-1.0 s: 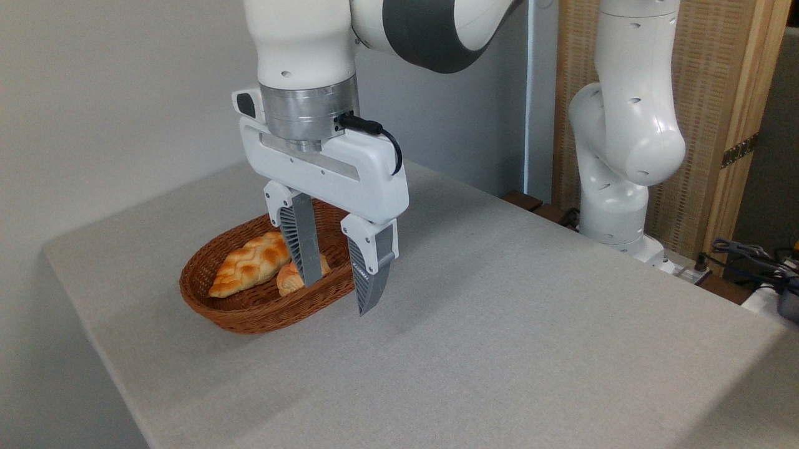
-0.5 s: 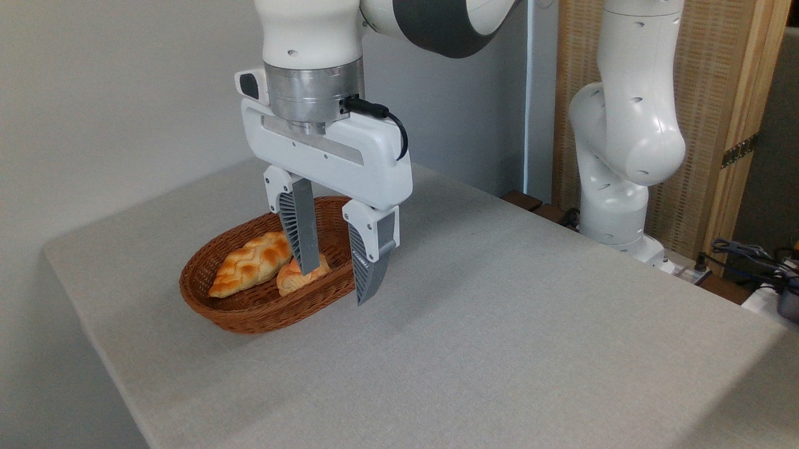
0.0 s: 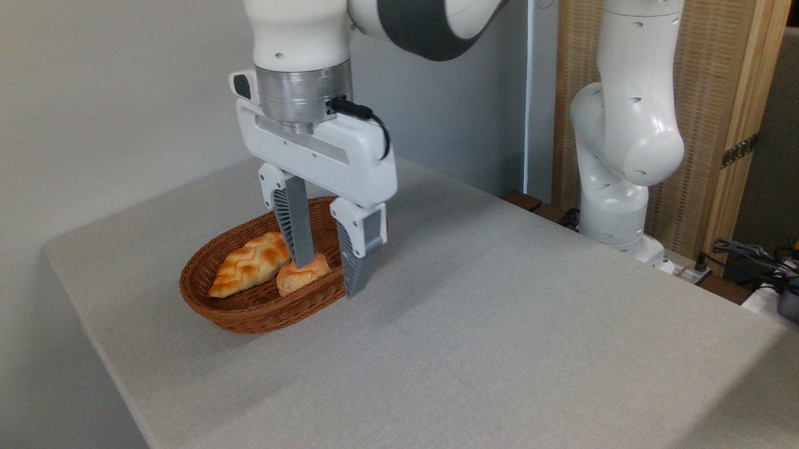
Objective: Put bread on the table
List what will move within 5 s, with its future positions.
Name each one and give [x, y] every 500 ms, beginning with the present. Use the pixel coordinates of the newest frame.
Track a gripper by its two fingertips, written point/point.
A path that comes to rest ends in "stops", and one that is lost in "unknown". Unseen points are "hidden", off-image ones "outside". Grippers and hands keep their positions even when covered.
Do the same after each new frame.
round knotted bread roll: [302, 274] [302, 274] [302, 274] [302, 274] [301, 273] [298, 271] [282, 260] [282, 262] [308, 285] [340, 319] [373, 355]
robot gripper: [305, 267]/[350, 297] [286, 247]/[316, 276] [288, 251]/[313, 278] [289, 254]/[310, 277] [293, 259]/[308, 274] [291, 257]/[304, 270] [277, 244]/[287, 256] [277, 244]/[288, 256] [299, 266]/[315, 280] [306, 272]/[329, 292] [290, 269]/[323, 297]

